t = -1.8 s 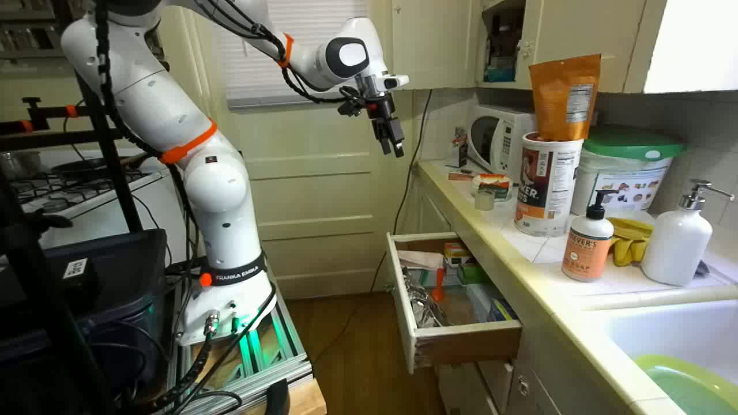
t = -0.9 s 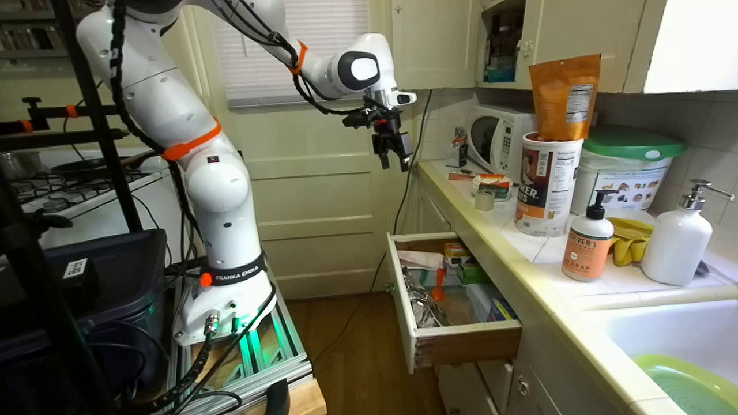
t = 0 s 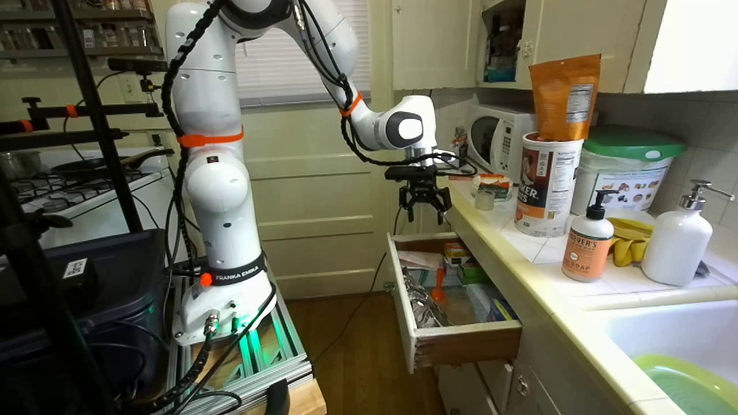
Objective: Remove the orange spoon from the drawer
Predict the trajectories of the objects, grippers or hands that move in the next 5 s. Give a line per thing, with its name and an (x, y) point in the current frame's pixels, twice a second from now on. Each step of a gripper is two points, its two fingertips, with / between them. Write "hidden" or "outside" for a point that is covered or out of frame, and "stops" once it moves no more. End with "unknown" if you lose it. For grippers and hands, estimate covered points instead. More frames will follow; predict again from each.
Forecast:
gripper: (441, 223)/(413, 221) (441, 225)/(414, 222) (443, 239)/(416, 235) (447, 255)/(422, 250) (446, 272)/(424, 266) (447, 278)/(432, 275) (448, 281)/(434, 278) (445, 281)/(436, 279) stops

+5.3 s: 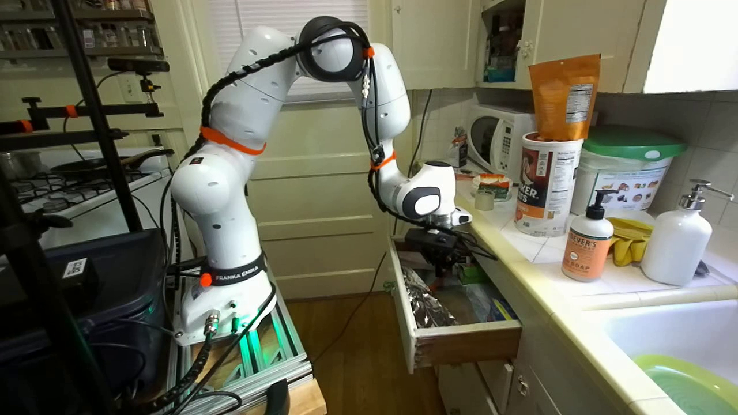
orange spoon: (438, 281) (437, 284) (437, 280) (435, 274) (433, 267) (433, 258) (436, 243) (447, 224) (462, 201) (478, 179) (494, 181)
gripper: (442, 277)/(439, 276) (442, 283)/(436, 281) (442, 277)/(440, 276) (441, 273)/(438, 272) (438, 265)/(436, 265) (438, 252)/(435, 252) (439, 237)/(437, 237) (447, 217)/(445, 217) (465, 183)/(463, 183) (481, 167)/(479, 168) (497, 175)/(495, 176)

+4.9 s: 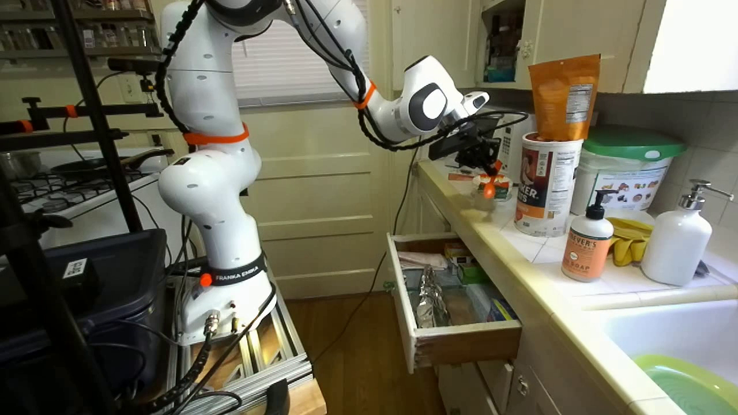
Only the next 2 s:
orange spoon: (492, 180) (501, 193) (503, 214) stops
gripper: (495, 174)/(493, 175) (503, 187)/(501, 188) (510, 188)/(495, 191) (496, 192)/(469, 195) (451, 203)/(425, 198)

